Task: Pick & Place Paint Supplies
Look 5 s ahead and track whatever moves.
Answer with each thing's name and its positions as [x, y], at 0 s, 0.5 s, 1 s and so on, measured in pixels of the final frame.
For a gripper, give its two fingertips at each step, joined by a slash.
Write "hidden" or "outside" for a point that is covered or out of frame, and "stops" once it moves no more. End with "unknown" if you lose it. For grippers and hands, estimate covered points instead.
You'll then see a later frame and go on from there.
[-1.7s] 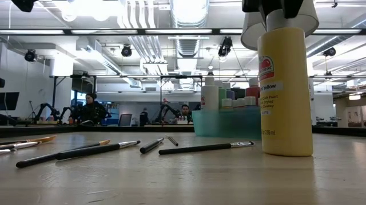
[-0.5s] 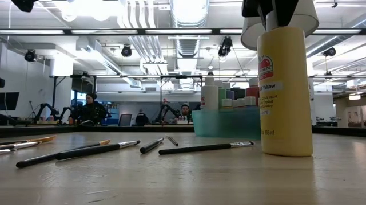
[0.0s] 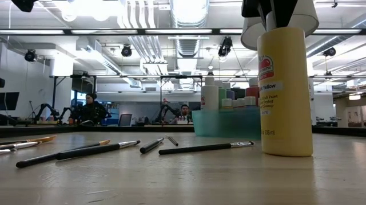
yellow paint bottle: [285, 87] [286, 87] [273, 66] [244, 48] [222, 56] [223, 64] [232, 76] [237, 90] [237, 102] stops
robot's right gripper: [283, 28]/[277, 37] [284, 28]/[278, 37] [283, 25]/[277, 34] [243, 3]/[243, 12] [225, 31]/[225, 34] [224, 38]/[225, 41] [232, 50]/[233, 52] [237, 65]/[237, 66] [234, 74]/[235, 75] [231, 75]/[233, 76] [231, 74]/[233, 77]

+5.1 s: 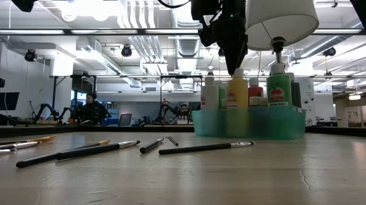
robot's right gripper: [231, 74]/[233, 77] [232, 74]/[234, 76] [233, 76]/[235, 77] [233, 72]/[235, 74] [233, 55]/[237, 58] [227, 19]/[228, 25] outside/[235, 5] [266, 46]/[258, 51] [261, 102]/[246, 105] [261, 147]/[246, 146] [257, 151]/[252, 151]

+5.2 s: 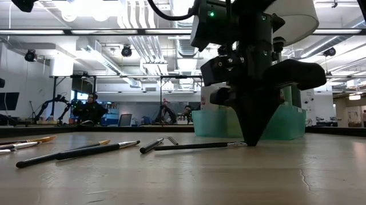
black-handled paintbrush: [203, 146] [228, 109] hidden hidden hidden hidden hidden hidden hidden hidden hidden
robot's right gripper: [256, 149]/[255, 148] [254, 113]/[254, 113] [233, 88]/[233, 88] [184, 2]/[184, 2] outside outside outside outside outside outside outside

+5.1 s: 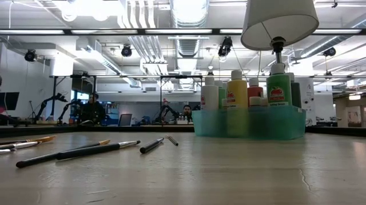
robot's right gripper: outside [210, 3]/[210, 3] [200, 7]/[200, 7] [201, 11]/[201, 11] [201, 12]/[201, 12] [203, 19]/[203, 19] [202, 19]/[202, 19] [202, 19]/[202, 19] [202, 19]/[202, 19] [196, 16]/[197, 16] [196, 16]/[197, 16]

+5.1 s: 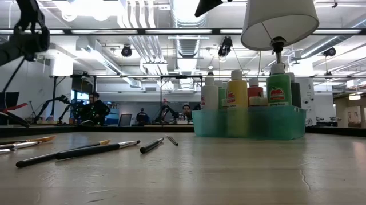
robot's right gripper: [196, 16]/[197, 16] [194, 16]/[194, 16] [190, 19]/[191, 19] [191, 20]/[191, 20] [190, 20]/[190, 20] [184, 28]/[184, 28] [184, 31]/[185, 31] stops

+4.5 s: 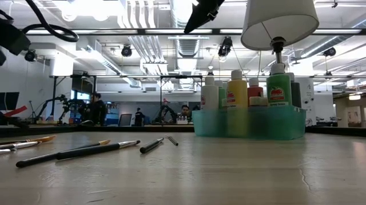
dark green cup: hidden hidden hidden [72, 59] [111, 84] [111, 97] [110, 109] [107, 112] stops
robot's left gripper: outside outside outside [74, 59]/[74, 59] [112, 80]/[112, 80] [112, 94]/[112, 94] [109, 103]/[109, 102] [106, 104]/[106, 104] [107, 105]/[107, 103] [113, 88]/[112, 83] [123, 41]/[126, 35]
robot's right gripper: [185, 32]/[185, 32] [186, 33]/[186, 33] [187, 12]/[187, 12] outside outside outside outside stops

